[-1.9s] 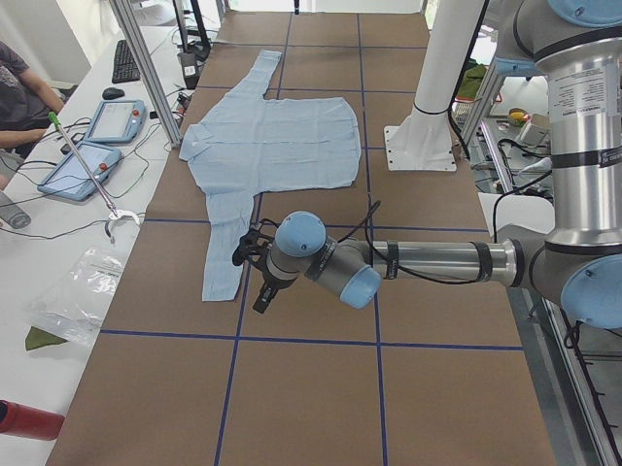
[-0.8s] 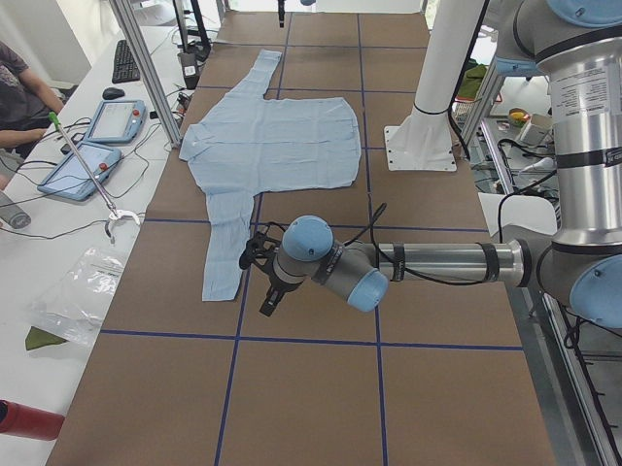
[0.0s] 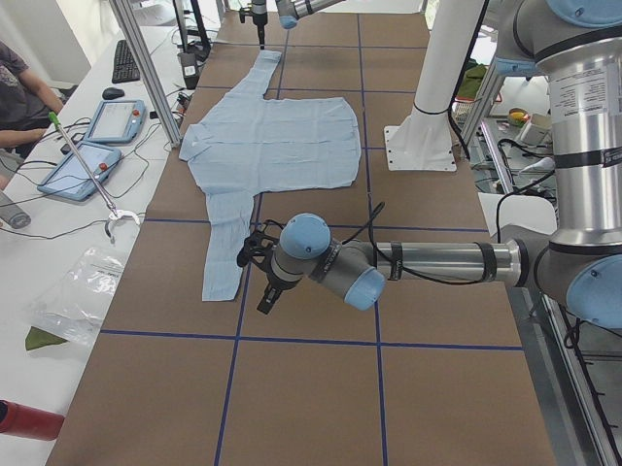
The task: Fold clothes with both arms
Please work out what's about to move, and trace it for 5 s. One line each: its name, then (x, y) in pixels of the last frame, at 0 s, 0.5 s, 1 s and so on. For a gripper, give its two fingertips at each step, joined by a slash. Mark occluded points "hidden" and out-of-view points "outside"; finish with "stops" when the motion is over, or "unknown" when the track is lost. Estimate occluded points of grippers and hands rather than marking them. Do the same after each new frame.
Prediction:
robot's right gripper: (263, 50)/(262, 40) (263, 52)/(263, 42) (264, 53)/(263, 44) (263, 53)/(263, 46) (262, 53)/(263, 48) (264, 51)/(264, 51) (263, 49)/(263, 49) (262, 43)/(262, 43) (260, 43)/(260, 43) (258, 68)/(258, 68) (243, 104)/(243, 104)

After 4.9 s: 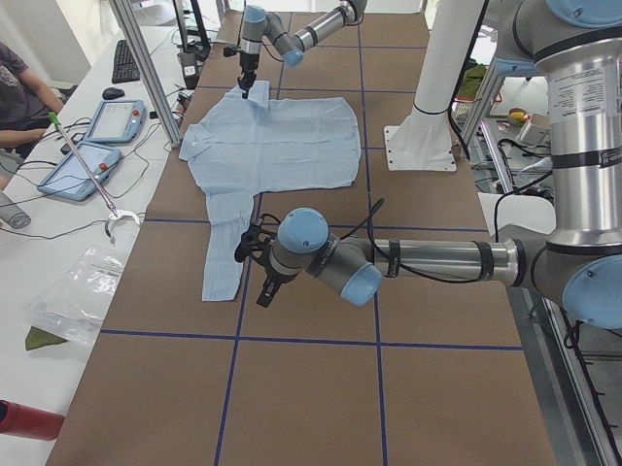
robot's left gripper: (264, 297)/(280, 268) (266, 293)/(282, 263) (267, 292)/(283, 262) (255, 287)/(271, 259) (224, 285)/(238, 259) (211, 301)/(222, 276) (225, 301)/(228, 281) (238, 303)/(239, 283) (243, 303)/(244, 284) (243, 300)/(245, 282) (233, 297)/(235, 279)
robot's right gripper: (244, 101)/(244, 101) (233, 126)/(233, 126) (235, 139)/(235, 139) (239, 148)/(241, 146) (236, 141)/(247, 133) (251, 111)/(263, 105) (266, 88)/(274, 83) (271, 81)/(279, 75) stops

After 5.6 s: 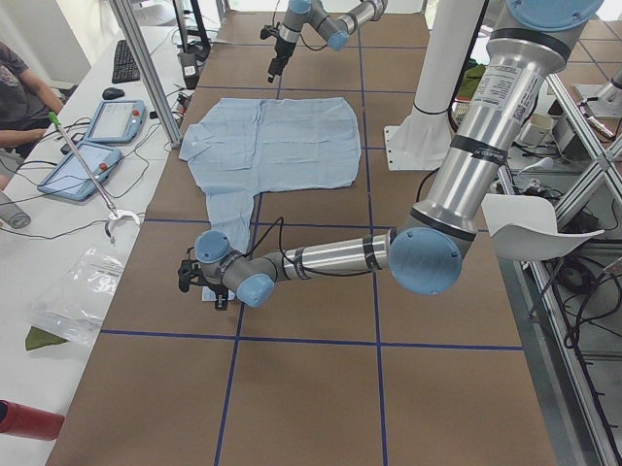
robot's left gripper: (225, 305)/(226, 287) (226, 305)/(227, 287) (229, 305)/(229, 288) (230, 304)/(230, 289) (232, 305)/(233, 289) (234, 302)/(235, 289) (235, 288)/(235, 288) (231, 249)/(231, 249) (230, 186)/(230, 186) (248, 125)/(248, 125) (263, 94)/(263, 94)
robot's right gripper: (270, 83)/(278, 76) (271, 83)/(278, 77) (271, 83)/(278, 77) (271, 83)/(278, 77) (271, 83)/(279, 77) (271, 83)/(278, 76) (271, 82)/(278, 76) (273, 80)/(280, 74) (274, 73)/(281, 66) (275, 62)/(281, 55) (277, 59)/(284, 52)

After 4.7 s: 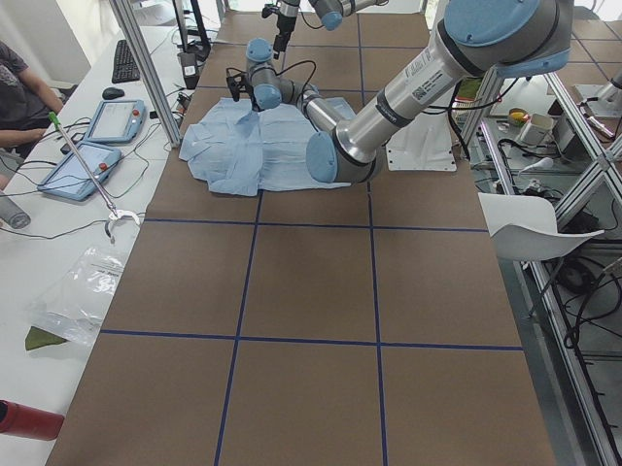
robot's left gripper: (254, 111)/(254, 111) (265, 89)/(265, 89) (269, 89)/(269, 89) (276, 82)/(271, 67) (292, 97)/(288, 76) (294, 106)/(291, 84) (294, 106)/(291, 84) (293, 107)/(291, 86) (293, 109)/(291, 88) stops
robot's right gripper: (276, 60)/(282, 53) (277, 59)/(284, 52) (277, 59)/(284, 52) (280, 63)/(287, 56) (307, 89)/(316, 83) (333, 98)/(342, 91) (335, 101)/(343, 94) stops

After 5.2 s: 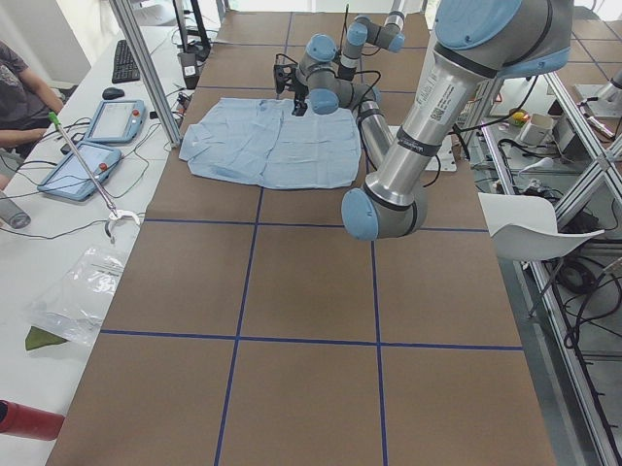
robot's left gripper: (294, 114)/(291, 92) (294, 115)/(291, 93) (294, 115)/(291, 93) (294, 115)/(291, 93) (297, 136)/(294, 116) (324, 172)/(320, 154) (342, 183)/(335, 166) (345, 184)/(337, 167) stops

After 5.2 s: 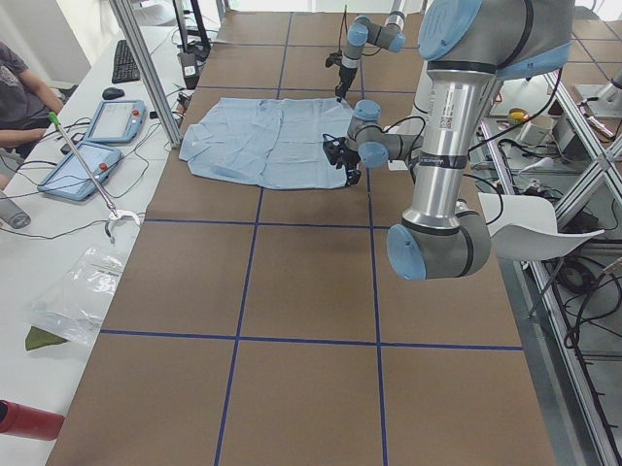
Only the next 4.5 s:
light blue long-sleeved shirt: (272, 144) (272, 143) (272, 142) (272, 142) (272, 142) (272, 142) (276, 140) (283, 138) (283, 137) (267, 141)
robot's left gripper: (346, 186)/(338, 170) (346, 186)/(338, 169) (354, 188)/(346, 173) (356, 188)/(349, 175) (354, 186)/(348, 175) (349, 184)/(346, 179) (349, 180)/(349, 180) (368, 160)/(368, 160) (348, 141)/(348, 141) (295, 134)/(295, 134)
robot's right gripper: (338, 102)/(342, 98) (340, 99)/(340, 99) (342, 94)/(342, 94) (342, 94)/(342, 93) (341, 93)/(341, 93) (341, 93)/(341, 93) (341, 93)/(341, 92) (354, 82)/(354, 82) (345, 71)/(345, 71) (306, 68)/(306, 68)

